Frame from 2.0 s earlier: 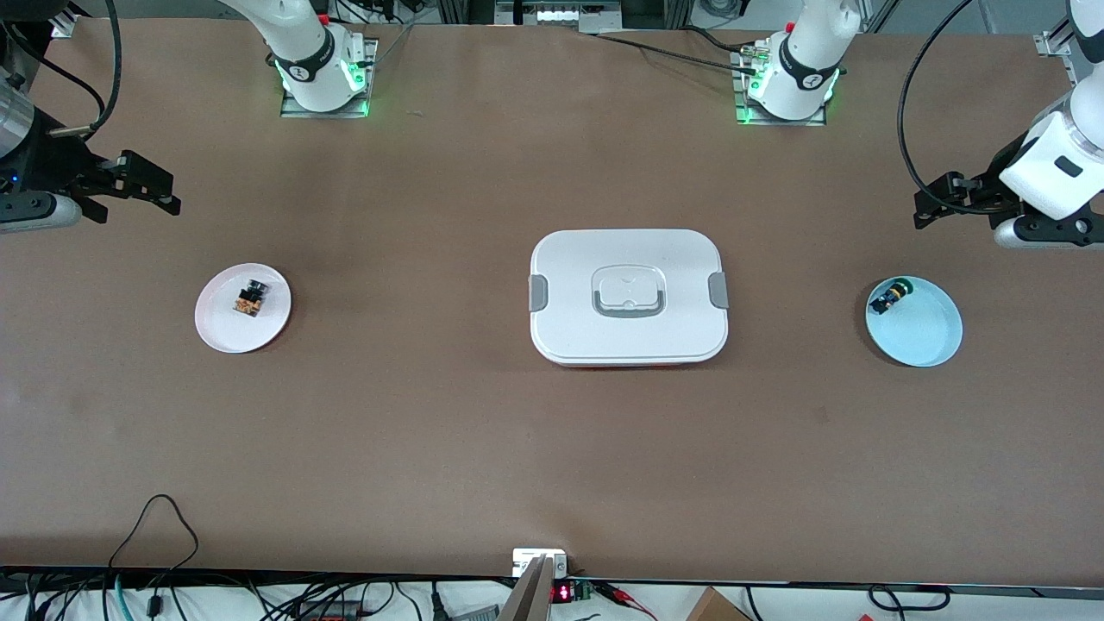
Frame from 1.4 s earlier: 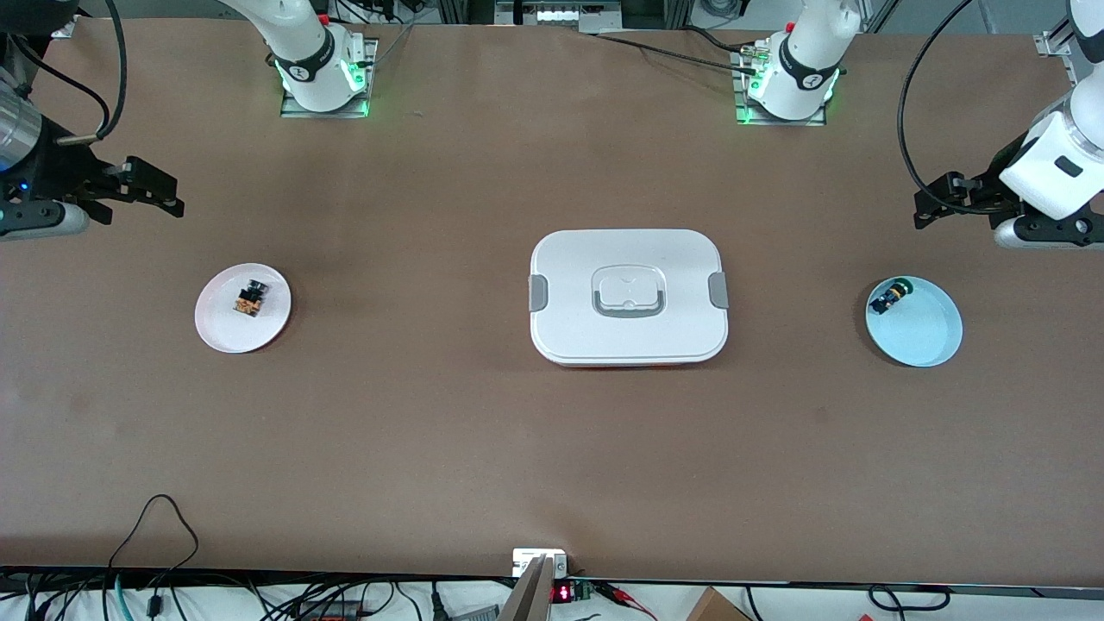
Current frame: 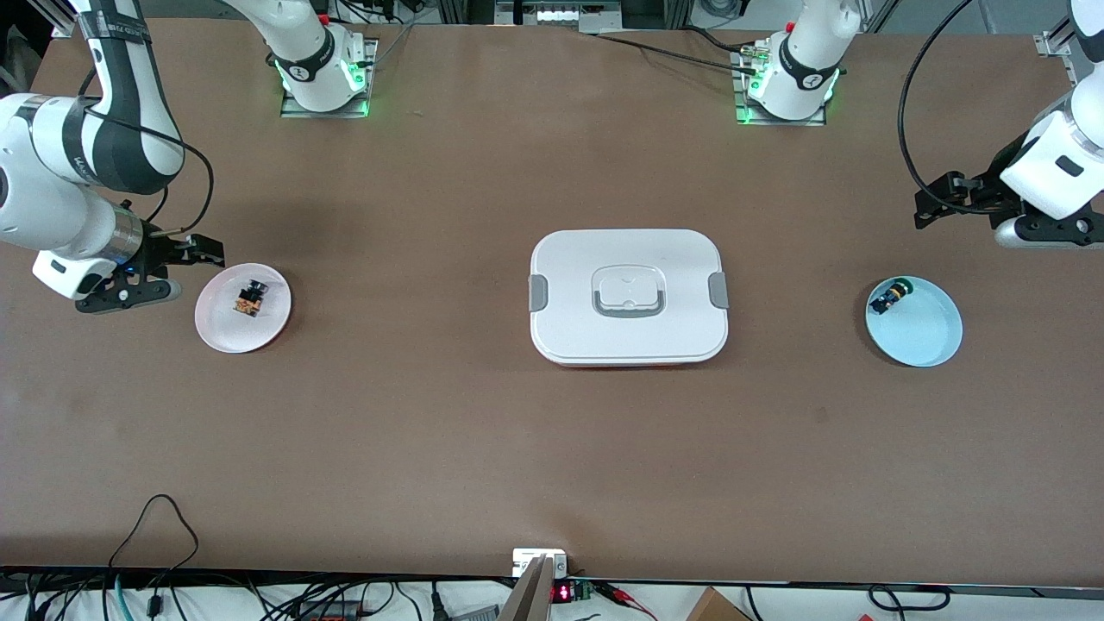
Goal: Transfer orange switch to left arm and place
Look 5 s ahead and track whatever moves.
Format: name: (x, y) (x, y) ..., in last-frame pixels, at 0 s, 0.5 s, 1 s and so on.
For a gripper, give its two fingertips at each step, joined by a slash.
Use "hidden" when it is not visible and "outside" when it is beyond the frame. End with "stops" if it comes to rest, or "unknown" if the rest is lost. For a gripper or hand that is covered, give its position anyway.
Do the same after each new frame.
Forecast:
orange and black switch: (250, 298) (250, 298) (250, 298) (250, 298) (250, 298) (250, 298) (250, 298) (250, 298) (261, 298) (307, 298) (400, 296)
robot's right gripper: (167, 273)/(219, 262) (191, 281)/(228, 244) (203, 298)/(229, 258) (211, 309)/(238, 271) (228, 317)/(253, 279) (233, 316)/(257, 278) (236, 317)/(261, 279) (241, 317)/(262, 285) (250, 314)/(268, 286) (299, 313)/(314, 279) (394, 320)/(407, 279)

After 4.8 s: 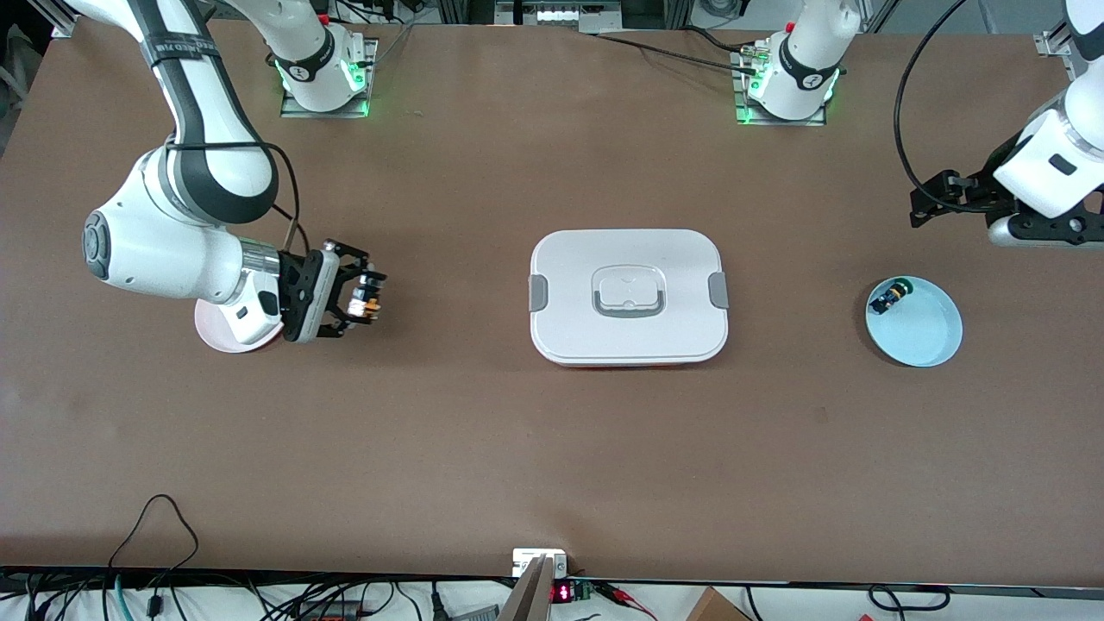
orange and black switch: (366, 298) (474, 287) (564, 234) (641, 187) (661, 172) (665, 172) (666, 173) (667, 173) (669, 173) (708, 195) (764, 227)
robot's left gripper: (915, 221)/(984, 222) (841, 205)/(899, 214) (765, 172)/(799, 192) (736, 141)/(738, 175) (700, 165)/(688, 192) (688, 168)/(679, 193) (659, 177)/(656, 188) (660, 176)/(657, 188) (661, 177)/(658, 189) (672, 186)/(674, 199) (736, 222)/(750, 236)
robot's right gripper: (366, 318)/(379, 279) (481, 313)/(497, 268) (594, 261)/(610, 210) (646, 215)/(661, 160) (665, 199)/(681, 144) (668, 202)/(685, 146) (668, 204)/(685, 148) (668, 203)/(686, 148) (660, 208)/(685, 134) (592, 212)/(615, 125) (356, 206)/(364, 116)

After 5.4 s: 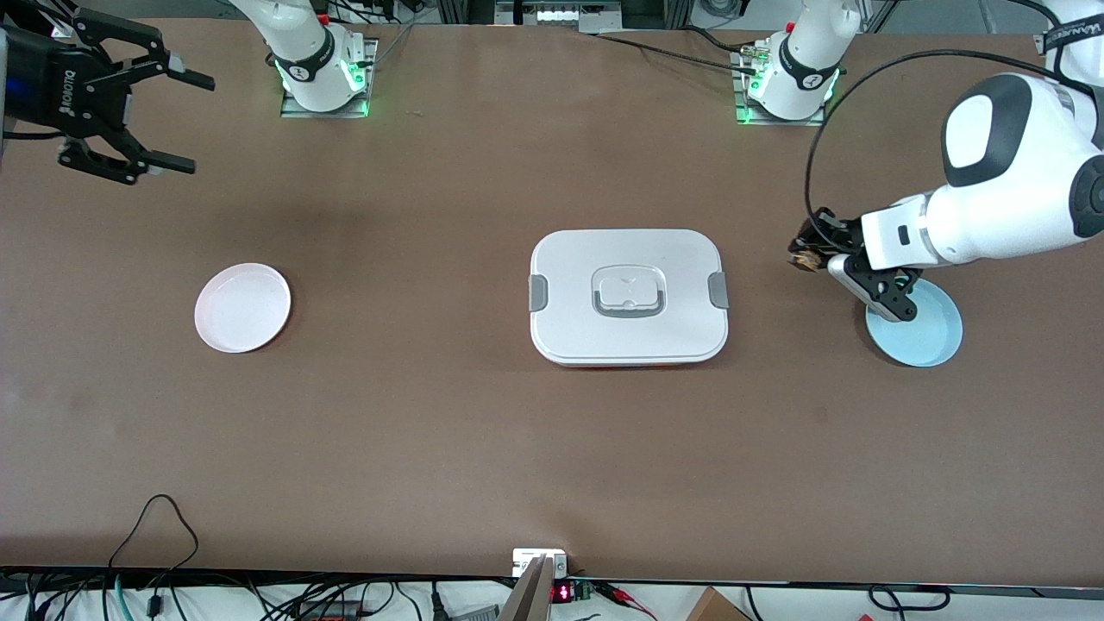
orange and black switch: (807, 252) (884, 286) (932, 324) (927, 328) (923, 333) stops
robot's left gripper: (794, 247)/(813, 262) (879, 272)/(894, 291) (921, 314)/(930, 335) (936, 327)/(941, 349) (922, 324)/(927, 344) (917, 323)/(921, 343) (917, 319)/(922, 353) (940, 297)/(950, 344) (949, 250)/(973, 296) (934, 227)/(984, 253) (941, 240)/(1005, 254)
robot's right gripper: (199, 167)/(218, 92) (149, 152)/(207, 116) (126, 203)/(195, 184) (145, 235)/(207, 224) (159, 224)/(222, 217) (145, 225)/(209, 219) stops

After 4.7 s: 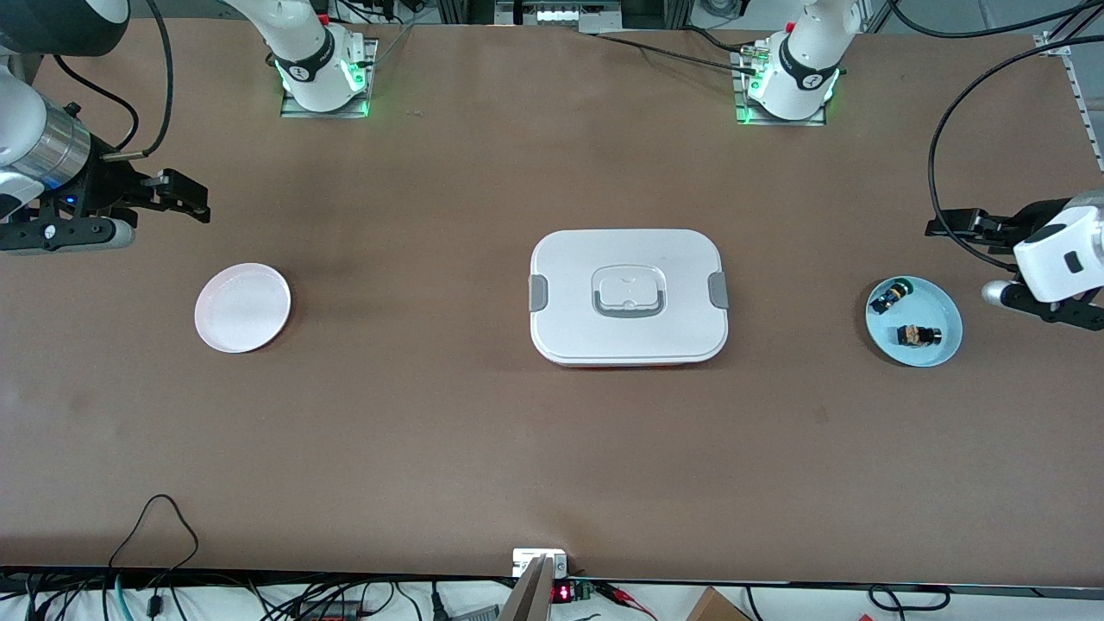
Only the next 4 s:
robot's left gripper: (931, 228)/(988, 245) (939, 266)/(1007, 275) (949, 260)/(1020, 259) (934, 246)/(1004, 246) (929, 238)/(998, 237) stops

